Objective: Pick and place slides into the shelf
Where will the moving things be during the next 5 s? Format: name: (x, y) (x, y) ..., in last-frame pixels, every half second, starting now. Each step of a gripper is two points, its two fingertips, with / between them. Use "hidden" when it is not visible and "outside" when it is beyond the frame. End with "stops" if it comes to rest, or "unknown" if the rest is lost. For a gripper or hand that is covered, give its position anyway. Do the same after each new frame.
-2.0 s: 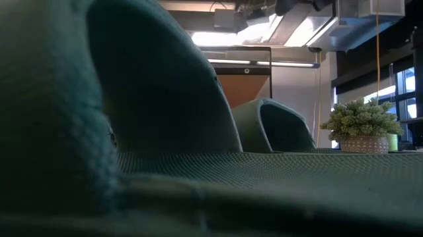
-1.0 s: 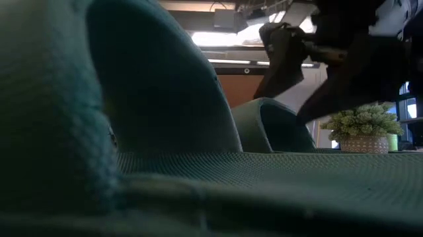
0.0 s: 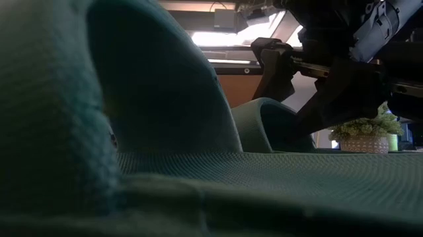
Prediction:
green slide sandal: (288, 138) (296, 137) (301, 130) (299, 89) hidden (208, 2) (209, 18) (210, 45) (210, 58) (210, 68) (210, 71)
robot's right gripper: (282, 136)/(248, 118) (271, 135)/(256, 126) (260, 122)/(258, 121) (266, 67)/(265, 66) outside outside (197, 16)/(196, 15) (197, 38)/(196, 37) (196, 53)/(196, 52) (201, 67)/(200, 66) (199, 65)/(199, 64)

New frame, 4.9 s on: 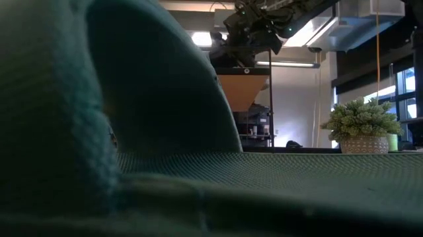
robot's right gripper: (200, 65)/(199, 65) (197, 63)/(197, 62) (198, 63)/(195, 60) (198, 65)/(195, 61) (199, 66)/(196, 62) (200, 71)/(195, 64) (200, 71)/(193, 61) (199, 73)/(193, 62) (197, 79)/(192, 66) (195, 77)/(190, 64) (206, 74)/(197, 65)

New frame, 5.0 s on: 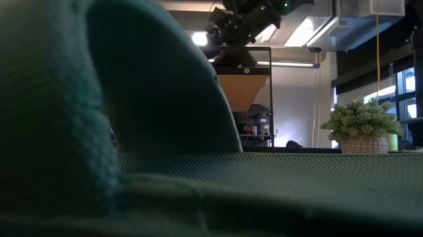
robot's right gripper: (206, 74)/(197, 65) (227, 65)/(218, 60) (250, 39)/(234, 44) outside outside outside/(192, 10) (231, 60)/(171, 61) (204, 106)/(152, 98) (193, 94)/(147, 92) (185, 99)/(146, 94) (175, 102)/(153, 97)

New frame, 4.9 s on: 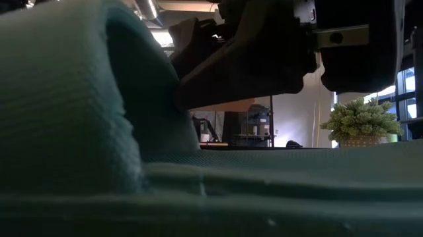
green slide sandal: (169, 142) (181, 114) (192, 88) (193, 64) (194, 41) (195, 32) (197, 42) (196, 48) (195, 51) (194, 54) (194, 55)
robot's right gripper: (177, 100)/(149, 94) (164, 99)/(162, 99) outside outside outside (195, 20)/(195, 20) (198, 30)/(198, 30) (201, 43)/(201, 43) (202, 57)/(201, 57) (205, 60)/(201, 61) (213, 51)/(209, 51)

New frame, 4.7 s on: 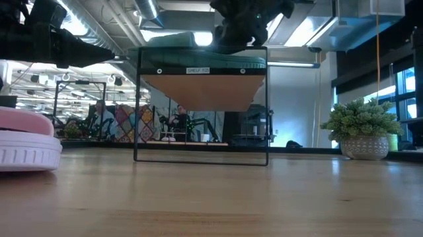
robot's left gripper: (115, 60)/(112, 58) (115, 60)/(112, 59) (115, 60)/(112, 59) (115, 60)/(112, 58) (115, 60)/(112, 59) (115, 60)/(112, 58) (115, 61)/(112, 59) (115, 61)/(111, 59) (115, 60)/(111, 59) (108, 53)/(99, 62) (105, 30)/(95, 43)
robot's right gripper: (207, 62)/(202, 62) (199, 24)/(197, 25) (171, 31)/(169, 32) (171, 47)/(168, 47) (168, 61)/(165, 61) (188, 31)/(185, 32) (218, 52)/(212, 54) (248, 51)/(240, 54) (277, 53)/(271, 54) (283, 43)/(277, 46) (281, 39)/(275, 42)

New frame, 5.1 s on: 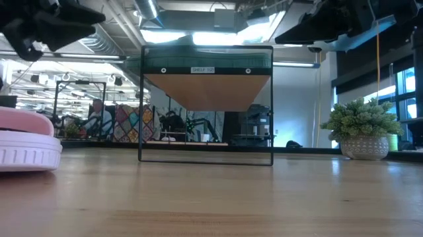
robot's left gripper: (105, 23)/(97, 35) outside/(95, 8) outside (53, 12)/(16, 20) (53, 61)/(10, 68) (77, 81)/(43, 91) (82, 100)/(54, 112) (100, 94)/(79, 108) (104, 90)/(83, 103) (101, 91)/(78, 104) (117, 82)/(107, 86)
robot's right gripper: (281, 39)/(275, 42) (277, 41)/(272, 42) (258, 52)/(257, 52) (252, 52)/(252, 53) (252, 49)/(251, 51) (254, 54)/(252, 55) (255, 57)/(253, 59) stops

